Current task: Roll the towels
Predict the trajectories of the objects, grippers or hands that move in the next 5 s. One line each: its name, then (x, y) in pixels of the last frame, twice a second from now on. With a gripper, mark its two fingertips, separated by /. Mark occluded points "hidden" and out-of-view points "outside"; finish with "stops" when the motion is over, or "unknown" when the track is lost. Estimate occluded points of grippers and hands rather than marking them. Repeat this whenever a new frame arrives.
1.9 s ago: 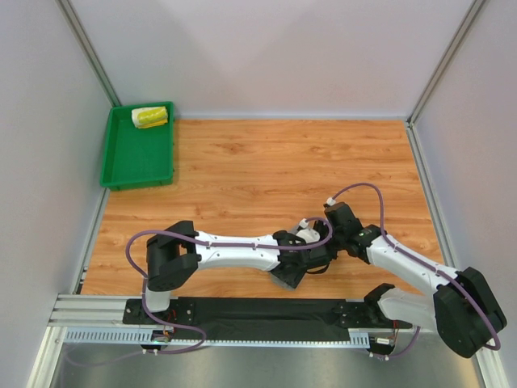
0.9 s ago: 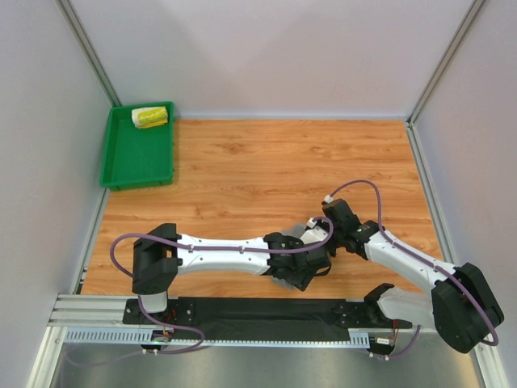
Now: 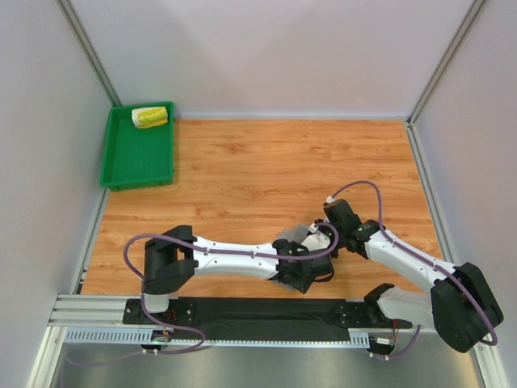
grey towel: (294, 255) (294, 255) (282, 237) (269, 223) (259, 215) (252, 214) (253, 215) (252, 218) (253, 224) (251, 217) (247, 211)
robot's left gripper: (287, 272)/(302, 282) (291, 275)/(294, 277) (282, 258)/(284, 260) (271, 245)/(272, 244) (255, 231)/(256, 230) (247, 231)/(248, 230) (238, 233)/(239, 231) (237, 233)/(240, 233) (226, 231)/(234, 229) (219, 216)/(234, 214) (229, 221)/(241, 219)
robot's right gripper: (302, 255)/(308, 256) (302, 255)/(313, 258) (301, 244)/(325, 248) (296, 234)/(318, 238) (278, 223)/(299, 228) (253, 204)/(273, 211) (248, 207)/(268, 212) (249, 211)/(263, 215) (247, 216)/(257, 221) (251, 213)/(258, 218) (245, 202)/(250, 207)

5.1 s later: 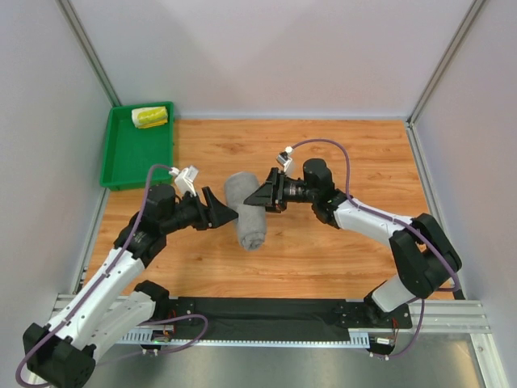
grey towel: (246, 210) (240, 202) (236, 196) (232, 192) (236, 196) (226, 197) (190, 173) (155, 147) (139, 130) (142, 126) (145, 128)
robot's left gripper: (225, 215)/(237, 213) (228, 206)/(238, 204) (233, 198)/(240, 196) (229, 195)/(238, 194) (238, 196)/(239, 196) (236, 210)/(238, 210) (208, 197)/(211, 195) (154, 149)/(156, 144) (138, 130)/(139, 126) (144, 128)/(145, 123) (147, 132)/(148, 122)
robot's right gripper: (245, 202)/(249, 206) (241, 193)/(242, 199) (236, 183)/(233, 192) (231, 178)/(228, 186) (233, 179)/(231, 185) (245, 186)/(256, 185) (274, 172)/(289, 171) (273, 190)/(288, 190) (263, 197)/(277, 197) (258, 199)/(271, 200) (258, 199)/(271, 200)

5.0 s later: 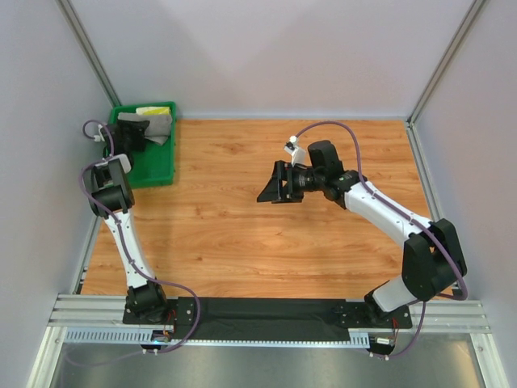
robot's left gripper: (148, 135)/(148, 121) (148, 147)/(149, 126) (139, 153)/(141, 131) (136, 160)/(144, 139) (140, 167)/(161, 158) (149, 187)/(177, 188) (142, 217)/(168, 209) (136, 202)/(160, 194) (151, 200)/(177, 198) (150, 194)/(176, 191) (150, 194)/(176, 191)
robot's right gripper: (258, 199)/(271, 200) (264, 200)/(277, 200) (272, 205)/(286, 204) (284, 212)/(297, 207) (289, 222)/(302, 217) (294, 231)/(306, 226) (294, 237)/(306, 232) (293, 243)/(306, 239) (289, 242)/(303, 239) (285, 239)/(301, 236) (298, 206)/(325, 202)

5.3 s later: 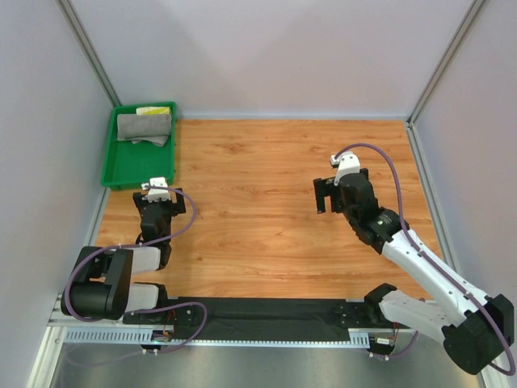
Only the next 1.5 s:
robot's right gripper: (321, 195)/(351, 188) (355, 207)/(382, 209) (352, 199)/(379, 202) (351, 192)/(377, 195)

